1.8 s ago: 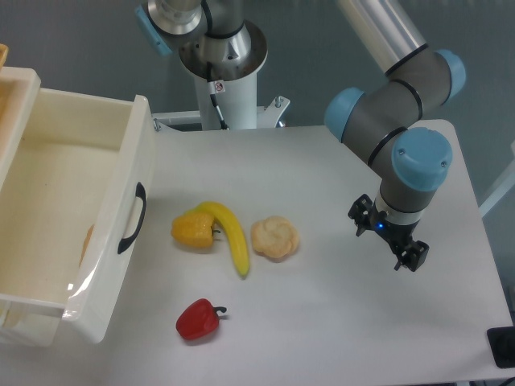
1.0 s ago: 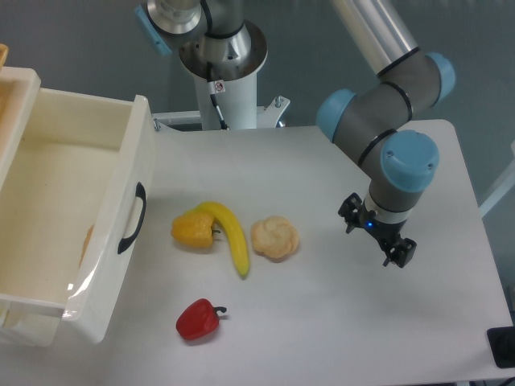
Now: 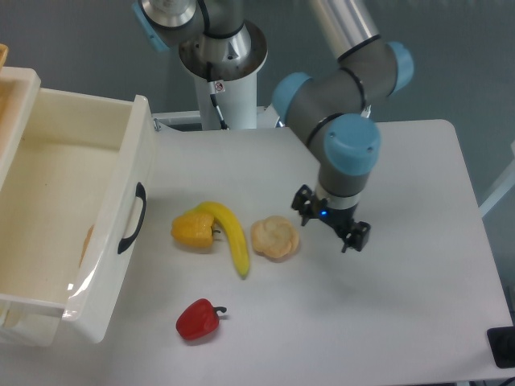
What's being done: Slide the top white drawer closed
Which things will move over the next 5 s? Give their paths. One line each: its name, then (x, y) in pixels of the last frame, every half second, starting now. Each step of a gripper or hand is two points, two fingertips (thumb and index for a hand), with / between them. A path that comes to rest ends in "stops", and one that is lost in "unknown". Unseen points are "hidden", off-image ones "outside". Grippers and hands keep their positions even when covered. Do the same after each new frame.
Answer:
white drawer with black handle: (71, 209) (71, 209) (71, 209) (71, 209) (71, 209) (71, 209) (70, 208) (68, 207) (61, 205) (54, 203) (47, 202)
gripper: (345, 245)/(309, 220) (292, 257)/(265, 243) (238, 243)/(233, 240) (193, 235)/(193, 234) (161, 235)/(159, 235) (147, 225)/(146, 224) (145, 222)/(143, 222) (142, 218)/(141, 217) (127, 215)/(126, 214) (113, 211)/(112, 210) (100, 207)/(98, 206)

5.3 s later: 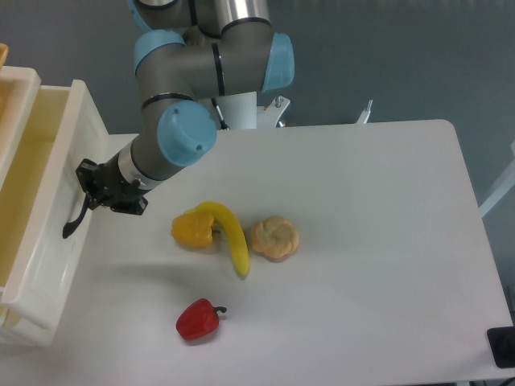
white drawer with black handle: (43, 201) (40, 201) (36, 201) (33, 201) stops
gripper: (90, 204)/(89, 203) (81, 202)/(79, 201) (68, 198)/(67, 197) (59, 200)/(58, 198) (57, 200)/(56, 199) (104, 220)/(87, 209) (202, 240)/(153, 220) (312, 257)/(267, 234) (371, 268)/(330, 240) (406, 269)/(368, 239) (419, 264)/(385, 231)

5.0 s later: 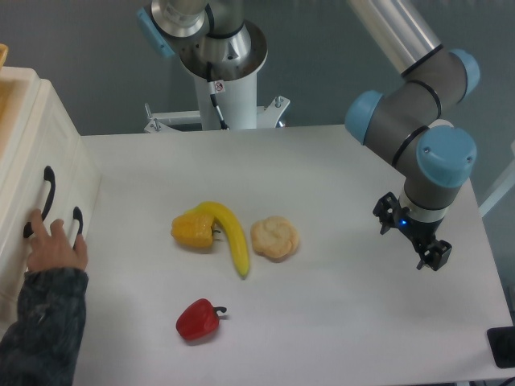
white drawer with black handle: (31, 201) (41, 202) (51, 203) (51, 203) (51, 203) (51, 203) (39, 202) (36, 202) stops
ring doughnut: hidden hidden hidden hidden (56, 170) (119, 221) (67, 216) (188, 240) (89, 191) (144, 204) (196, 217)
person's hand: (80, 236)/(58, 221) (67, 221)/(52, 205) (55, 205)/(47, 188) (61, 220)/(53, 207) (53, 187)/(19, 168) (117, 228)/(108, 223) (68, 223)/(55, 223) (179, 244)/(165, 236) (78, 199)/(64, 206) (132, 212)/(119, 211) (184, 223)/(172, 215)
gripper: (419, 264)/(385, 231) (422, 263)/(389, 230) (419, 263)/(386, 231) (426, 257)/(394, 225) (428, 257)/(395, 225) (434, 257)/(399, 226) (438, 259)/(402, 228) stops

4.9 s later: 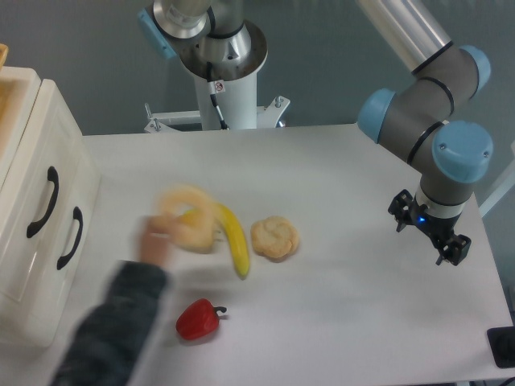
ring doughnut: (187, 215) (230, 225) (245, 229) (242, 229) (250, 225) (271, 219) (277, 218) stops
yellow bell pepper: (194, 230) (186, 231) (176, 234) (171, 231) (183, 209) (205, 192) (210, 190) stops
yellow banana: (227, 232) (209, 219) (197, 211) (193, 210) (204, 202) (226, 191) (232, 189) stops
round knotted bread roll: (274, 238) (255, 219) (243, 208) (241, 206) (247, 203) (269, 198) (274, 196) stops
red bell pepper: (199, 319) hidden (200, 319) (188, 280) (195, 240) (219, 229) (225, 228) stops
person's hand: (173, 223)/(162, 215) (221, 226)/(207, 214) (222, 293)/(209, 260) (195, 299)/(176, 263) (203, 256)/(180, 227) (225, 253)/(202, 212) outside outside outside outside outside
gripper: (438, 259)/(402, 229) (437, 259)/(400, 229) (433, 261)/(397, 231) (431, 262)/(396, 231) (427, 262)/(393, 231) (428, 262)/(393, 231) (427, 263)/(392, 232) (427, 264)/(392, 233) (428, 264)/(393, 233) (426, 264)/(392, 233) (423, 265)/(390, 233)

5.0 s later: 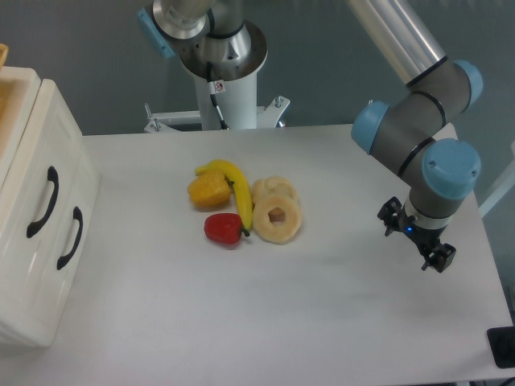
gripper: (423, 265)/(390, 233) (416, 265)/(381, 235) (406, 245)/(370, 217) (360, 240)/(319, 219) (304, 236)/(261, 217) (236, 242)/(190, 224) (192, 234)/(143, 219) (181, 234)/(132, 219) (180, 234)/(131, 219) (232, 244)/(182, 230) (358, 260)/(312, 241)

